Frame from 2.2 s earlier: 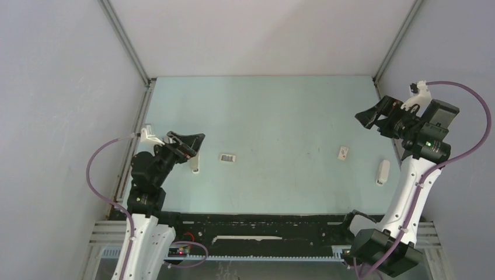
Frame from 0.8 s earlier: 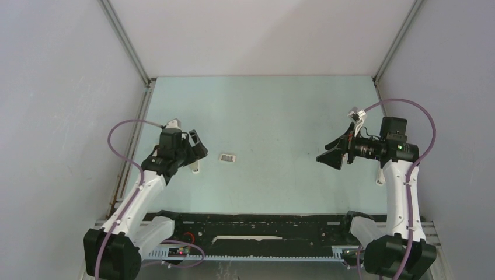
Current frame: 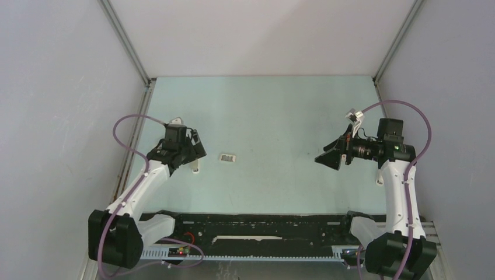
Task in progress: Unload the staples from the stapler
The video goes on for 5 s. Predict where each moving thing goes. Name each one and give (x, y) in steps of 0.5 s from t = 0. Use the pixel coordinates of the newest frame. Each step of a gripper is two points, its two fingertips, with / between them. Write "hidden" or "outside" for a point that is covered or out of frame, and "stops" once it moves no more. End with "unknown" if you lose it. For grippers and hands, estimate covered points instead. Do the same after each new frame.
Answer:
long beige and white stapler: (195, 162) (195, 162) (195, 162) (195, 162) (195, 162) (195, 162) (196, 161) (209, 153) (228, 144) (251, 138) (276, 136)
robot's left gripper: (186, 158)/(203, 151) (189, 163)/(202, 159) (190, 162)/(200, 159) (189, 161)/(199, 159) (191, 163)/(198, 161) (189, 165)/(198, 163) (191, 165)/(197, 163) (199, 158)/(205, 157) (210, 151)/(216, 150) (241, 143)/(246, 144) (264, 141)/(267, 144)
robot's right gripper: (315, 158)/(323, 148) (315, 159)/(323, 149) (315, 159)/(323, 149) (315, 159)/(323, 149) (315, 159)/(323, 149) (315, 159)/(323, 149) (315, 159)/(323, 149) (311, 162)/(317, 152) (306, 167)/(311, 156) (304, 165)/(308, 153) (292, 152)/(294, 140)

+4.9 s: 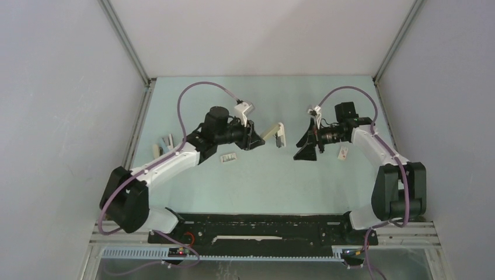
long beige and white stapler: (275, 135) (281, 140) (281, 138) (281, 137) (281, 137) (281, 139) (280, 143) stops
robot's left gripper: (261, 139)/(265, 142) (268, 142)/(270, 146) (271, 140)/(273, 144) (268, 139)/(270, 144) (267, 136)/(269, 142) (268, 139)/(269, 145) (267, 146)/(268, 151) (266, 147)/(268, 152) (261, 151)/(263, 156) stops
robot's right gripper: (294, 157)/(297, 145) (287, 149)/(288, 137) (285, 150)/(284, 141) (287, 148)/(287, 142) (293, 144)/(294, 138) (297, 146)/(297, 140) (296, 152)/(296, 146) (295, 154)/(296, 149) (297, 155)/(299, 146) (290, 151)/(291, 143) (291, 152)/(291, 147)

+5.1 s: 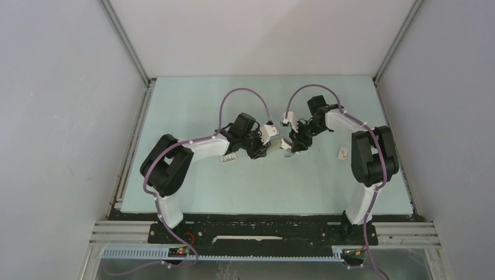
long beige and white stapler: (278, 145) (281, 142) (273, 142) (263, 140) (249, 136) (233, 131) (217, 128) (205, 126) (198, 126) stops
robot's left gripper: (264, 150)/(266, 154) (268, 147)/(271, 151) (265, 150)/(269, 153) (255, 151)/(259, 153) (243, 145)/(247, 146) (227, 142)/(232, 141) (214, 137)/(218, 136) (203, 139)/(208, 137) (194, 137)/(199, 135) (194, 132)/(200, 130) (197, 132)/(202, 131)
robot's right gripper: (293, 150)/(293, 145) (291, 148)/(292, 143) (280, 153)/(281, 144) (288, 155)/(291, 141) (295, 153)/(299, 140) stops

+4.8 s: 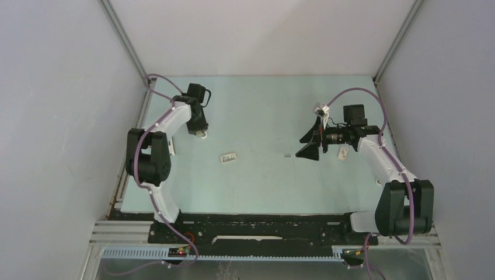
robot's left gripper: (196, 133)/(202, 131) (196, 133)/(204, 131) (191, 123)/(203, 121) (170, 133)/(191, 127) (170, 147)/(190, 139) (171, 149)/(190, 139) (173, 150)/(190, 139) (171, 150)/(188, 139) (171, 152)/(187, 140) stops

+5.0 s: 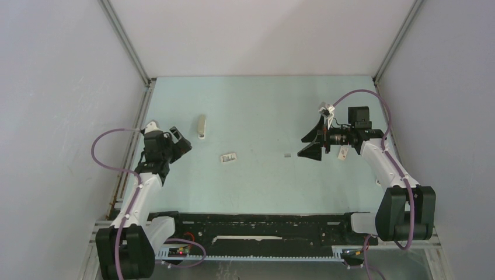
small cream and brown stapler: hidden hidden (157, 152) (157, 152) (157, 152) (156, 152) (155, 149) (168, 146) (213, 150) (241, 165) (253, 164)
robot's left gripper: (171, 154)/(188, 143) (170, 157)/(187, 146) (160, 146)/(174, 137) (143, 148)/(155, 139) (153, 154)/(162, 148) (154, 153)/(159, 150) (149, 147)/(151, 146) (163, 142)/(166, 141) (210, 144)/(213, 145) (242, 160)/(244, 162) (254, 162)/(255, 164)

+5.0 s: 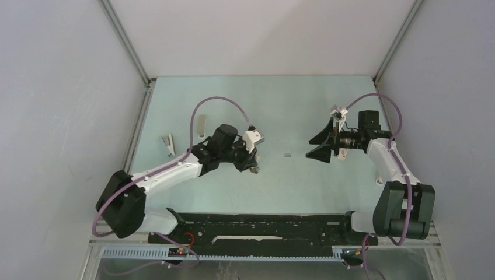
small cream and brown stapler: (254, 164) (261, 164) (263, 166) (263, 166) (263, 166) (263, 166) (263, 166) (267, 162) (275, 152) (281, 154) (284, 152)
small grey strip of staples: (288, 155) (288, 155) (288, 155) (288, 155) (288, 155) (288, 155) (288, 155) (288, 155) (288, 156) (276, 168) (273, 171)
robot's left gripper: (255, 161)/(257, 164) (263, 161)/(265, 164) (262, 165)/(264, 168) (260, 163)/(264, 171) (235, 150)/(250, 163) (207, 157)/(227, 163) (203, 158)/(223, 162) (204, 159)/(225, 163) (224, 157)/(241, 165) (236, 163)/(251, 173) (237, 161)/(252, 171)
robot's right gripper: (306, 154)/(309, 142) (307, 154)/(310, 142) (307, 155)/(309, 143) (300, 162)/(302, 149) (288, 176)/(281, 156) (271, 170)/(263, 155) (268, 168)/(263, 159) (267, 164)/(266, 160) (280, 153)/(280, 149) (290, 156)/(290, 153) (292, 155)/(292, 151)

